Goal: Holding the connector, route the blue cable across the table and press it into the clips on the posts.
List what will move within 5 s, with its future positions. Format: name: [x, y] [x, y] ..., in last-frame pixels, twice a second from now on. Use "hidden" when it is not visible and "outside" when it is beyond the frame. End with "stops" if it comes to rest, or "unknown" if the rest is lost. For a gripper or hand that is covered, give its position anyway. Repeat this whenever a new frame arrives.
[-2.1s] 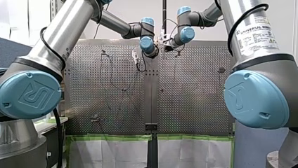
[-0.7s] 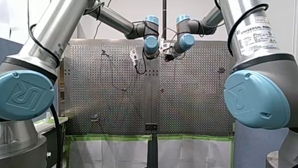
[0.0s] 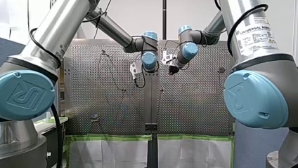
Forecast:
robot's left gripper: [152, 68] [152, 86] [153, 95] [159, 90] [157, 92] [157, 91] [156, 90] [154, 88] [153, 91] [156, 87] [159, 91]
robot's right gripper: [170, 72] [172, 75] [175, 83] [177, 88] [176, 91] [179, 92] [181, 91] [184, 88] stops

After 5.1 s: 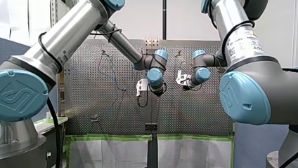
blue cable with connector: [124, 82] [125, 82] [125, 82] [126, 83] [126, 83] [127, 83] [127, 83] [127, 83] [128, 81] [129, 79] [130, 77]
robot's left gripper: [160, 91] [174, 81] [173, 87] [177, 89] [177, 89] [176, 96] [176, 96] [173, 86] [170, 74] [171, 66] [173, 47]
robot's right gripper: [184, 88] [187, 88] [188, 88] [187, 88] [187, 88] [187, 88] [187, 88] [188, 84] [188, 72] [188, 61] [189, 47]

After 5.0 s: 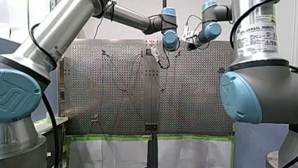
robot's left gripper: [173, 47] [172, 52] [176, 52] [174, 56] [173, 56] [171, 57] [171, 61] [172, 61] [177, 54] [172, 45] [166, 36]
robot's right gripper: [189, 47] [191, 42] [192, 51] [194, 53] [195, 53] [196, 51] [196, 51] [194, 51] [193, 51] stops

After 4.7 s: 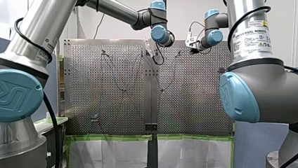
robot's left gripper: [170, 41] [164, 32] [157, 24] [153, 26] [151, 33] [149, 41] [146, 52] [142, 66] [135, 79] [132, 83] [132, 83]

